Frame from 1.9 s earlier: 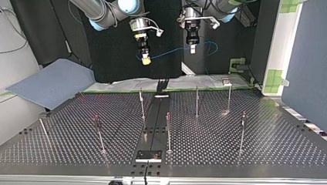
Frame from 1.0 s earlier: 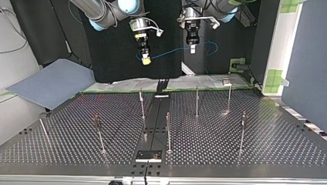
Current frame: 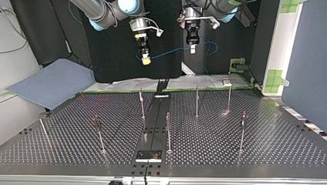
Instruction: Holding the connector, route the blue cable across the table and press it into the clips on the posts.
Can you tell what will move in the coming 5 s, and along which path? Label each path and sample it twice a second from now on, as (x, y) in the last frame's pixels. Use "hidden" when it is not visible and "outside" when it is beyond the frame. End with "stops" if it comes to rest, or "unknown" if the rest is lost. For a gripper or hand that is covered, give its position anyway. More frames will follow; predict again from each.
blue cable with connector: (187, 49) (187, 49) (187, 49) (187, 49) (187, 48) (187, 48) (186, 48) (187, 48) (188, 49) (191, 50) (197, 53)
robot's left gripper: (193, 52) (193, 52) (193, 52) (193, 52) (193, 52) (193, 52) (192, 52) (192, 52) (192, 52) (195, 52) (206, 56)
robot's right gripper: (147, 61) (147, 61) (147, 61) (147, 61) (147, 61) (147, 61) (147, 61) (147, 61) (150, 56) (150, 56) (155, 67)

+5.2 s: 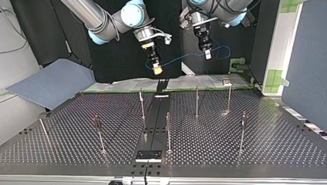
blue cable with connector: (200, 55) (205, 58) (213, 65) (220, 72) (226, 82) (232, 92) (236, 99) (237, 104) (238, 108) (238, 110) (237, 111)
robot's left gripper: (209, 58) (216, 64) (228, 70) (238, 78) (248, 88) (261, 104) (265, 112) (268, 120) (267, 123) (265, 131) (263, 129)
robot's right gripper: (158, 70) (165, 75) (172, 81) (179, 87) (185, 95) (192, 101) (195, 111) (199, 119) (199, 117) (197, 121) (195, 122)

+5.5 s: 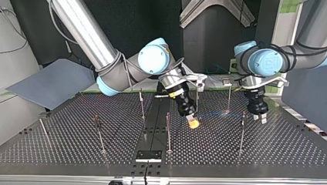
blue cable with connector: (237, 112) (235, 112) (235, 111) (235, 111) (235, 112) (235, 113) (235, 113) (234, 112) (232, 107) (230, 96) (228, 89)
robot's left gripper: (262, 121) (261, 111) (252, 99) (244, 98) (231, 108) (227, 118) (224, 123) (226, 123) (227, 114) (224, 99) (220, 90)
robot's right gripper: (195, 121) (190, 120) (189, 118) (187, 119) (186, 119) (185, 120) (185, 120) (185, 120) (182, 115) (179, 104) (177, 93)

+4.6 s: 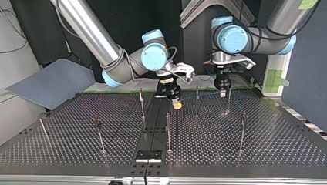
blue cable with connector: (229, 94) (228, 89) (227, 88) (226, 88) (225, 90) (225, 92) (224, 94) (223, 96) (223, 94) (222, 91) (221, 90)
robot's left gripper: (223, 96) (219, 89) (214, 88) (210, 87) (210, 93) (213, 104) (212, 107) (213, 104) (213, 98) (210, 91) (200, 83)
robot's right gripper: (178, 102) (178, 90) (175, 86) (174, 85) (169, 88) (165, 91) (160, 97) (158, 99) (158, 98) stops

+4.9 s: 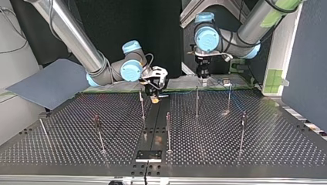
blue cable with connector: (221, 90) (221, 90) (220, 90) (220, 90) (220, 90) (220, 90) (220, 90) (218, 91) (215, 91) (214, 92) (213, 93)
robot's left gripper: (203, 83) (184, 82) (183, 88) (180, 97) (180, 101) (181, 101) (180, 101) (181, 102) (181, 105) (184, 110) (183, 116)
robot's right gripper: (156, 97) (154, 98) (154, 98) (153, 99) (153, 99) (152, 99) (152, 101) (148, 106) (143, 107) (134, 111) (137, 110)

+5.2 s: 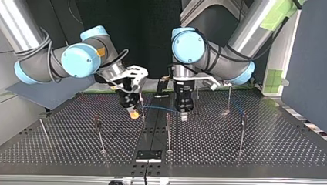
blue cable with connector: (212, 93) (210, 95) (208, 97) (206, 100) (204, 98) (203, 97) (202, 95) stops
robot's left gripper: (184, 120) (187, 129) (191, 140) (193, 142) (193, 135) (186, 121) (183, 113) (169, 108) (157, 109) (154, 120) (152, 125)
robot's right gripper: (137, 111) (136, 118) (129, 126) (126, 132) (122, 133) (118, 135) stops

